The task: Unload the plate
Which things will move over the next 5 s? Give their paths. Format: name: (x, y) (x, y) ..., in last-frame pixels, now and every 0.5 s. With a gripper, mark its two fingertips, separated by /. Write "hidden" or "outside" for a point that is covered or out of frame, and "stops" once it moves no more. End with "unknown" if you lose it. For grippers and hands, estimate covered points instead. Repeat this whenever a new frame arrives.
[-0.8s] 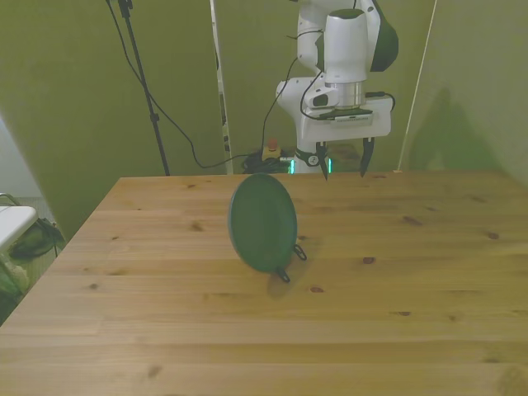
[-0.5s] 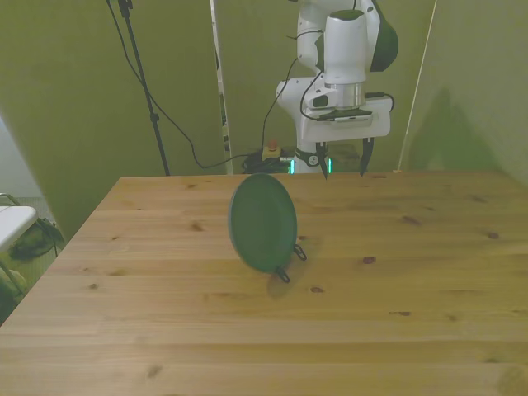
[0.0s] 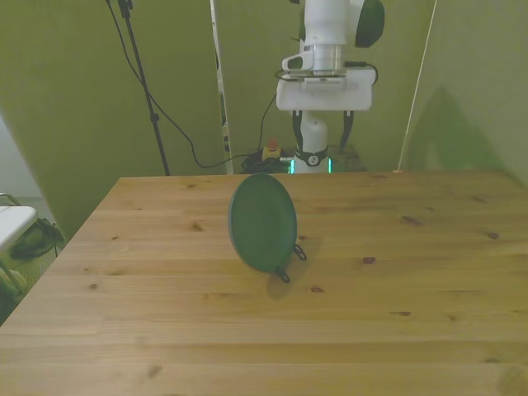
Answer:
green plate: (262, 223) (262, 223) (262, 223) (262, 223) (262, 223) (262, 223) (262, 223) (262, 223) (259, 221) (258, 221) (295, 239)
gripper: (300, 148)/(336, 149) (233, 122)/(268, 125) (203, 139)/(237, 145) (219, 147)/(256, 155) (226, 155)/(262, 171) (226, 173)/(262, 191) (221, 176)/(257, 195) (224, 181)/(247, 194) (231, 187)/(239, 192) (234, 190)/(234, 190) (232, 181)/(232, 181)

